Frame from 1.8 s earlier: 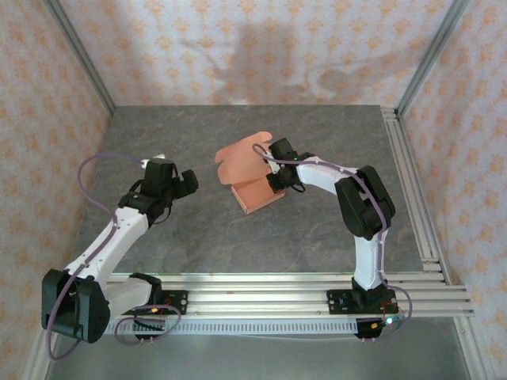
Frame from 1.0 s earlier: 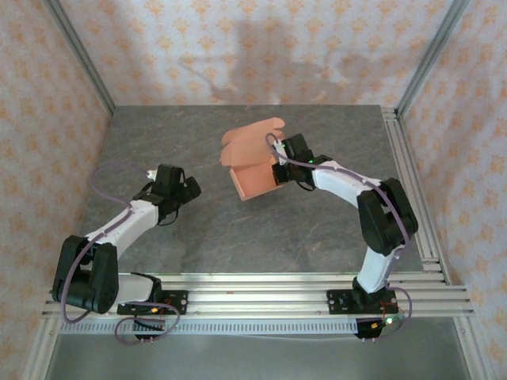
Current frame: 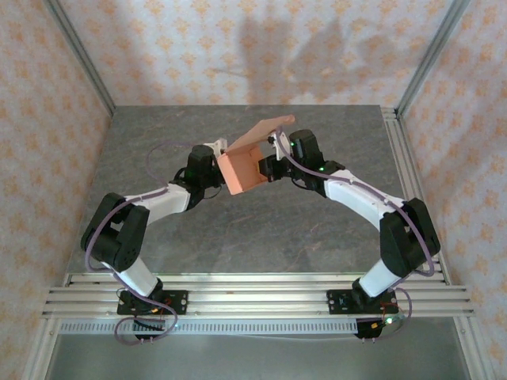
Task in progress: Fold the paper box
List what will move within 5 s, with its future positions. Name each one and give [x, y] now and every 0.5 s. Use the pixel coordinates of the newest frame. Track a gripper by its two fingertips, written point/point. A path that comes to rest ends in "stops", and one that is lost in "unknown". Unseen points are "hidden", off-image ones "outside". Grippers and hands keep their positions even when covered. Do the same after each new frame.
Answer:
salmon-pink paper box: [249, 158] [248, 158] [248, 158] [246, 161] [255, 169] [261, 175] [258, 170] stops
robot's left gripper: [243, 166]/[251, 162] [244, 166]/[251, 161] [242, 167]/[250, 161] [237, 173]/[247, 166] [215, 185]/[226, 177] [196, 181]/[210, 174] [192, 182]/[207, 175] [192, 182]/[207, 175] [196, 165]/[216, 163] [218, 145]/[229, 152] [226, 150]/[232, 156]
robot's right gripper: [258, 165]/[258, 165] [255, 164]/[256, 164] [255, 162]/[256, 162] [264, 162]/[264, 161] [279, 167]/[280, 167] [285, 187]/[285, 186] [282, 183]/[283, 183] [275, 178]/[289, 176] [279, 168]/[297, 166] stops

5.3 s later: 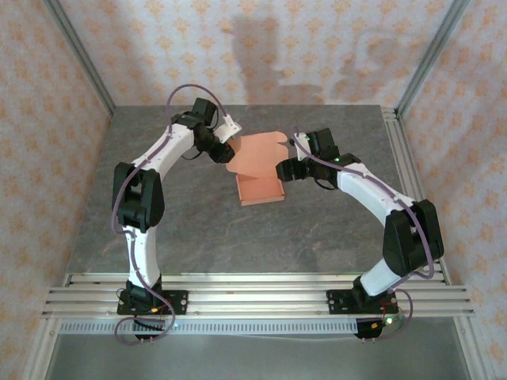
salmon-pink paper box: [258, 169] [259, 169] [260, 170] [259, 173] [259, 175] [258, 177] [258, 178] [258, 179] [259, 179] [260, 174] [263, 165]
robot's left gripper: [229, 154]/[232, 157] [230, 155]/[232, 157] [229, 158]/[231, 160] [230, 159]/[230, 159] [231, 163]/[231, 163] [231, 165]/[231, 165] [230, 166]/[230, 166] [231, 166]/[231, 167] [231, 167]/[231, 167] [232, 163]/[232, 163] [235, 154]/[235, 154]
robot's right gripper: [280, 171]/[297, 165] [280, 171]/[297, 165] [280, 171]/[298, 166] [280, 171]/[298, 165] [292, 161]/[307, 152] [286, 161]/[292, 154] [286, 162]/[287, 161] [286, 163]/[287, 161] [286, 162]/[286, 162] [285, 160]/[285, 160] [285, 152]/[285, 152]

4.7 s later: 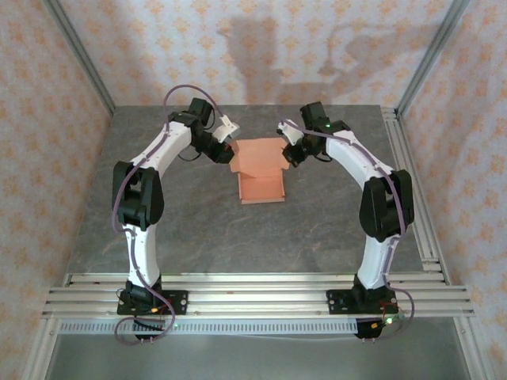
salmon-pink paper box: [260, 171] [265, 161] [269, 159] [270, 159] [276, 161] [276, 164] [275, 167] [275, 168] stops
robot's left gripper: [233, 159]/[233, 159] [239, 150]/[240, 150] [246, 148]/[247, 148] [250, 147]/[251, 147] [254, 151]/[255, 151] [255, 153]/[256, 153] [256, 155]/[256, 155] [256, 158]/[256, 158] [254, 161]/[254, 161] stops
robot's right gripper: [285, 156]/[285, 156] [289, 147]/[289, 147] [293, 146]/[293, 146] [293, 149]/[293, 149] [296, 151]/[296, 151] [297, 155]/[297, 155] [296, 159]/[296, 159] [296, 162]/[296, 162] stops

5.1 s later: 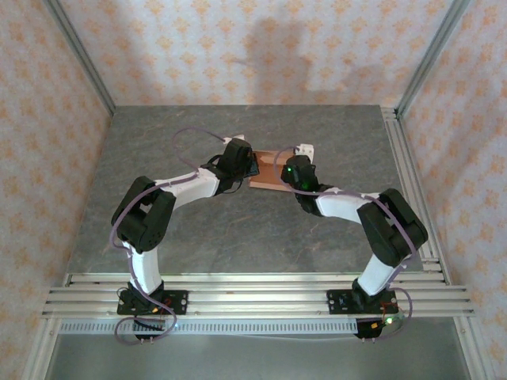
salmon-pink paper box: [272, 171] [271, 169] [270, 172] [269, 175] [270, 176] [270, 178] [270, 183] stops
robot's left gripper: [254, 163]/[254, 163] [253, 165]/[253, 165] [251, 168]/[251, 168] [249, 169]/[249, 169] [250, 170]/[250, 170] [248, 173]/[249, 173] [243, 181]/[250, 181] [224, 179]/[239, 179] [228, 165]/[245, 163] [243, 177]/[254, 175] [244, 189]/[253, 187]
robot's right gripper: [293, 163]/[293, 163] [292, 164]/[292, 164] [291, 169]/[291, 169] [285, 171]/[295, 170] [291, 150]/[307, 150] [281, 144]/[299, 145] [281, 156]/[298, 157] [281, 169]/[300, 168] [287, 168]/[307, 169] [289, 175]/[307, 181] [289, 181]/[299, 186]

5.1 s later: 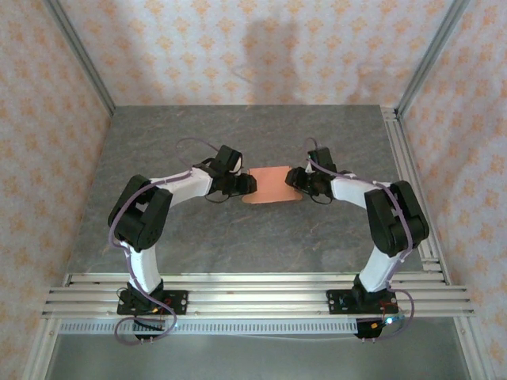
salmon-pink paper box: [271, 184] [270, 184] [269, 182] [271, 180] [271, 179] [270, 178] [269, 175] [270, 171] [275, 165] [280, 160] [287, 155]
robot's left gripper: [245, 190]/[254, 188] [243, 187]/[253, 185] [247, 185]/[249, 185] [248, 182]/[249, 182] [248, 181]/[248, 181] [247, 181]/[247, 181] [246, 181]/[246, 181] [244, 182]/[247, 181] [233, 174]/[250, 175] [247, 170]/[263, 194] [259, 167]/[268, 190]
robot's right gripper: [289, 180]/[298, 184] [288, 177]/[299, 182] [289, 176]/[300, 181] [292, 167]/[305, 175] [286, 168]/[299, 177] [284, 169]/[296, 179] [283, 164]/[289, 173] [285, 165]/[288, 171] [287, 164]/[291, 170] [298, 155]/[301, 161] [309, 151]/[310, 158]

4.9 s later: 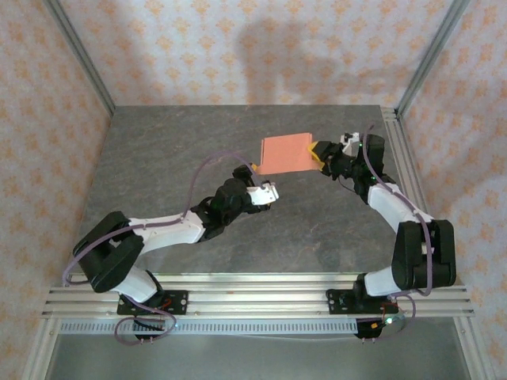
salmon-pink paper box: [288, 154] [285, 159] [285, 160] [284, 161] [276, 171] [268, 187] [265, 197] [264, 202] [263, 207] stops
robot's left gripper: [257, 168]/[268, 192] [264, 163]/[270, 180] [265, 163]/[269, 173] [265, 165]/[268, 173] [258, 176]/[261, 185] [244, 187]/[248, 197] [244, 203]/[247, 213] stops
robot's right gripper: [309, 149]/[311, 156] [307, 155]/[309, 162] [307, 156]/[308, 163] [307, 157]/[308, 165] [311, 155]/[319, 172] [317, 157]/[335, 165] [291, 182]/[307, 175] [288, 195]/[294, 191] [288, 193]/[291, 191] stops

